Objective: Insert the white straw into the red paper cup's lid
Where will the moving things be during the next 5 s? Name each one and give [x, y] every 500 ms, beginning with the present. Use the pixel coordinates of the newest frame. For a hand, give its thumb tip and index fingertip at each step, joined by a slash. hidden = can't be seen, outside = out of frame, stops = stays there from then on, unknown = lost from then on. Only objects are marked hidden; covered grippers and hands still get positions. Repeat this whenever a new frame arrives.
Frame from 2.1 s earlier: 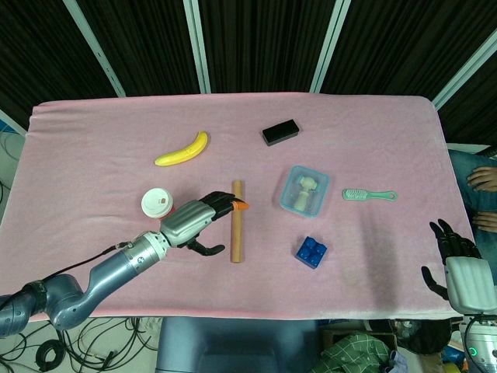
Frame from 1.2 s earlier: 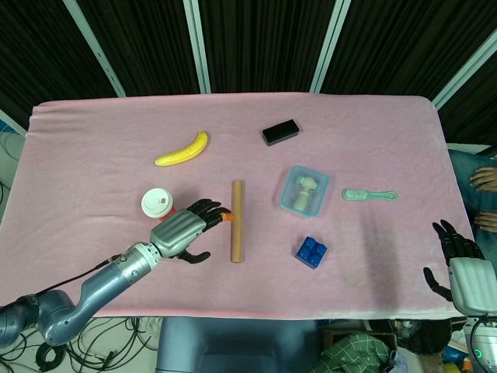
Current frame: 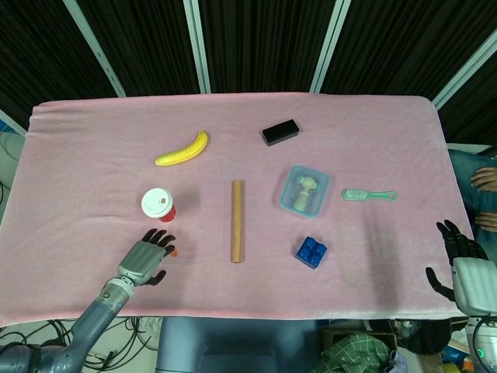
white translucent straw: [166, 263] [166, 263] [166, 263] [166, 263] [167, 262] [167, 260] [166, 259] [167, 258] [181, 254] [207, 250] [232, 239]
left robot hand: [165, 271]/[175, 256] [171, 265]/[179, 254] [175, 267]/[180, 260] [175, 264]/[179, 259] [175, 266]/[179, 261] [174, 266]/[178, 261] [174, 266]/[178, 261] [174, 265]/[178, 260] [188, 260]/[191, 255] [215, 255]/[218, 250] [238, 243]/[242, 237]

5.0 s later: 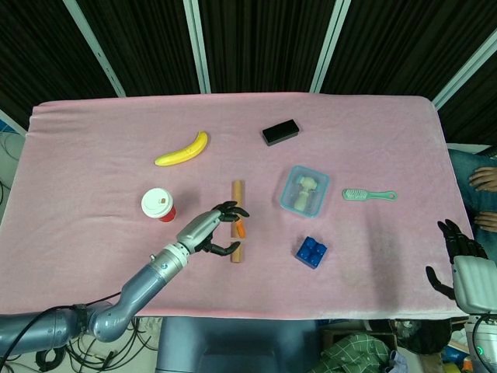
white translucent straw: [232, 239] [214, 200] [185, 191] [155, 184] [145, 186] [149, 186] [151, 185] [152, 184] [153, 184] [153, 187] [153, 192]
left robot hand: [238, 243]/[242, 237] [213, 204]/[215, 195] [184, 190]/[185, 181] [153, 181]/[152, 172] [141, 185]/[143, 178] [144, 184]/[147, 177] [146, 182]/[149, 176] [148, 182]/[150, 176] [149, 182]/[153, 177] [150, 186]/[153, 180] [150, 192]/[153, 186]

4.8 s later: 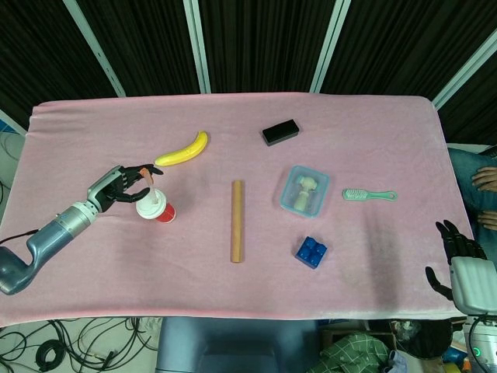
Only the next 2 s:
white translucent straw: [152, 190] [155, 196] [163, 200] stops
left robot hand: [149, 189]/[151, 183] [152, 196]/[155, 190] [153, 197]/[165, 178] [143, 193]/[155, 169] [118, 214]/[130, 183]

